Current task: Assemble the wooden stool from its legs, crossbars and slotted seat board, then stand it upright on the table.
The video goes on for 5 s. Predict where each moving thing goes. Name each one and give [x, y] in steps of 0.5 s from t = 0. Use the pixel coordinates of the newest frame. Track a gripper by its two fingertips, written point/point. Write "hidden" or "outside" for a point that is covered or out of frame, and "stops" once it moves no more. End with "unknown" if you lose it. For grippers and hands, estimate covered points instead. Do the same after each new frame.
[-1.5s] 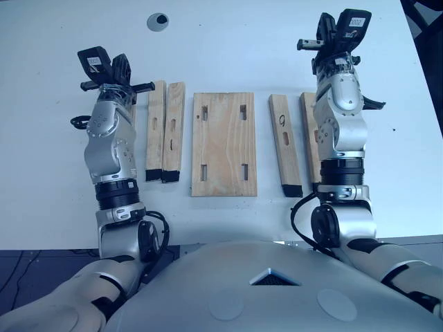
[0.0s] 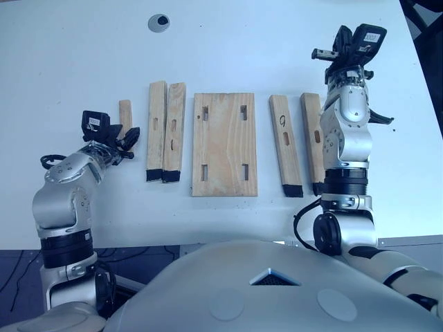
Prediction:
plain wooden crossbar: [127, 127] [157, 86] [188, 46] [218, 6] [239, 17] [243, 15] [266, 19] [324, 63] [341, 95] [344, 104] [351, 103]
left gripper: [122, 125]/[138, 128] [152, 83]/[169, 87] [181, 42]/[199, 46] [211, 0]/[230, 6] [231, 10]/[247, 25] [227, 13]/[245, 29] [192, 18]/[216, 37] [90, 54]/[108, 53] [55, 71]/[72, 64] [61, 79]/[78, 72] [71, 85]/[87, 78]
right gripper: [342, 26]/[350, 29] [315, 17]/[325, 19] [288, 9]/[300, 10] [262, 0]/[276, 0] [251, 0]/[268, 0] [257, 0]/[269, 0] [278, 7]/[289, 7] [334, 43]/[344, 40] [348, 72]/[358, 68] [349, 82]/[359, 78] [355, 80]/[365, 77]

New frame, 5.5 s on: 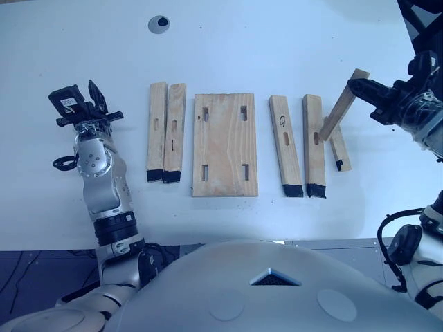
plain wooden crossbar: [344, 105] [341, 101] [328, 88] [309, 41] [294, 24] [355, 77] [336, 118] [336, 87] [338, 78] [346, 75] [337, 79]
wooden leg with taped end: [314, 145] [314, 145] [308, 145] [308, 145] [308, 145] [308, 145] [308, 145] [308, 118] [309, 110] [308, 110] [305, 111]
left gripper: [75, 86]/[91, 80] [75, 86]/[91, 80] [114, 81]/[129, 77] [288, 62]/[293, 68] [266, 55]/[271, 59] [167, 84]/[173, 85] [170, 84]/[176, 85] [178, 87]/[184, 89] [179, 86]/[185, 87] [154, 85]/[160, 86] [150, 89]/[156, 90]
right gripper: [347, 82]/[357, 79] [343, 78]/[353, 74] [329, 63]/[340, 59] [314, 7]/[325, 3] [305, 4]/[318, 1] [363, 59]/[374, 52] [343, 102]/[354, 95] [342, 72]/[354, 66] [345, 62]/[356, 58] [356, 58]/[367, 53] [350, 62]/[361, 57]

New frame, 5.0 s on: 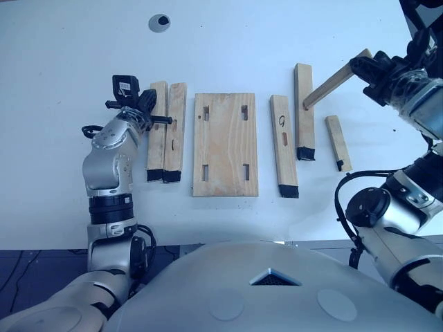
plain wooden crossbar: [337, 79] [335, 80] [326, 83] [321, 84] [316, 85] [307, 87] [310, 4] [266, 3] [269, 8] [245, 9] [205, 22]
wooden leg with taped end: [305, 111] [305, 111] [308, 110] [306, 110] [305, 111] [296, 109] [289, 33] [262, 28] [237, 43] [204, 45] [185, 42]
left gripper: [150, 89]/[156, 90] [154, 89]/[160, 91] [157, 90]/[163, 91] [159, 90]/[165, 91] [161, 90]/[167, 91] [157, 86]/[163, 86] [170, 24]/[182, 24] [190, 0]/[210, 0] [165, 0]/[188, 0] [145, 0]/[175, 0] [141, 9]/[176, 13]
right gripper: [350, 62]/[361, 57] [345, 65]/[356, 61] [328, 75]/[342, 72] [315, 100]/[331, 92] [302, 124]/[320, 113] [298, 133]/[316, 122] [296, 68]/[315, 50] [275, 66]/[289, 37] [269, 93]/[278, 64] [273, 90]/[268, 69] [318, 20]/[325, 18]

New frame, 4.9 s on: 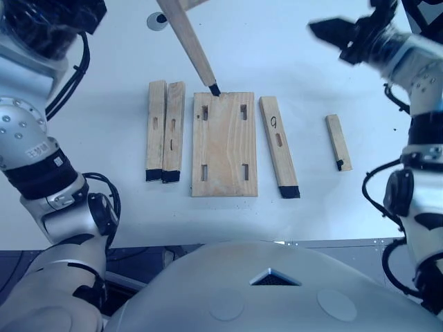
plain wooden crossbar: [195, 2] [242, 102] [235, 117] [231, 123] [229, 124] [228, 121] [230, 103] [233, 95] [241, 96] [239, 92] [238, 92]
wooden leg with taped end: [183, 29] [192, 93] [185, 109] [180, 119] [175, 127] [172, 127] [175, 99] [179, 86] [190, 85] [187, 79] [187, 79]
wooden leg marked 9: [280, 147] [280, 147] [280, 147] [280, 147] [281, 147] [283, 146] [287, 145] stops
slotted wooden seat board: [224, 144] [224, 144] [224, 144] [228, 141] [233, 136] [237, 128] [233, 108] [233, 97] stops
left gripper: [135, 0]/[170, 0] [166, 44]/[200, 65] [161, 61]/[193, 83] [159, 77]/[183, 101] [158, 93]/[171, 119] [158, 99]/[163, 128] [162, 66]/[171, 102] [167, 54]/[176, 93] [172, 76]/[182, 107] [137, 109]/[153, 138] [149, 125]/[169, 145]
right gripper: [308, 26]/[316, 22] [356, 0]/[363, 0] [351, 0]/[357, 0] [346, 4]/[352, 4] [343, 12]/[348, 10] [338, 22]/[344, 19] [331, 42]/[336, 39] [325, 57]/[330, 54] [320, 60]/[325, 57] [321, 60]/[327, 57] [326, 67]/[331, 64]

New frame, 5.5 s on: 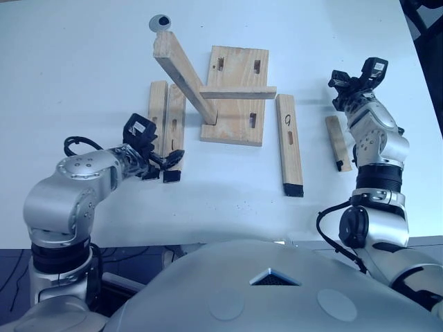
wooden leg marked 1: [174, 132] [174, 132] [170, 133] [170, 129] hidden hidden [239, 8] [242, 5] [277, 24] [281, 51] [282, 62]
wooden leg with taped end: [155, 130] [154, 130] [141, 129] stops
left gripper: [161, 140]/[185, 151] [164, 143]/[188, 156] [158, 149]/[183, 159] [155, 146]/[170, 154] outside outside [239, 0]/[256, 0] outside outside outside outside
right gripper: [331, 75]/[336, 71] [327, 81]/[333, 77] [324, 85]/[330, 81] [328, 80]/[334, 75] outside outside outside outside [291, 0]/[298, 0] [277, 19]/[282, 9] [270, 45]/[273, 27]

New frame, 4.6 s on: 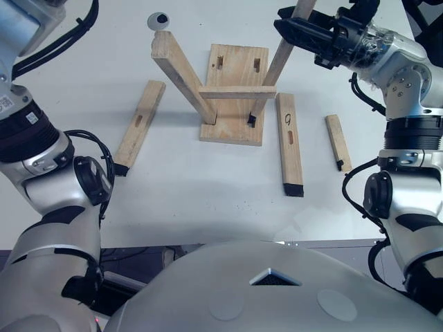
plain wooden crossbar: [237, 92] [237, 93] [237, 95] [236, 96] [232, 96] [230, 94] [229, 92] [225, 92] [218, 91] [204, 96] [197, 97]
wooden leg with taped end: [185, 79] [185, 81] [185, 82] [182, 84] [178, 84] [176, 84] [174, 83] [172, 83] [167, 82] [155, 84] [146, 75]
slotted wooden seat board: [235, 95] [235, 95] [235, 96] [234, 96] [231, 97] [230, 97] [229, 99] [226, 98] [220, 98] stops
wooden leg marked 1: [280, 57] [282, 63] [284, 67] [283, 68] [282, 69] [281, 73] [278, 80] [271, 81] [263, 79] [245, 89] [241, 95]
left gripper: outside outside outside [232, 64]/[231, 99] [240, 85]/[239, 105] [236, 85]/[235, 103] [232, 84]/[232, 101] [229, 83]/[229, 100] [223, 82]/[222, 99] [217, 90]/[217, 113] [198, 18]/[199, 43]
right gripper: [273, 24]/[278, 11] [270, 50]/[271, 31] [267, 67]/[267, 44] [266, 69]/[267, 46] [266, 71]/[267, 48] [266, 78]/[266, 55] [262, 91]/[263, 65] [255, 92]/[256, 66] [246, 89]/[247, 64] [229, 122]/[237, 94] [238, 137]/[240, 110]

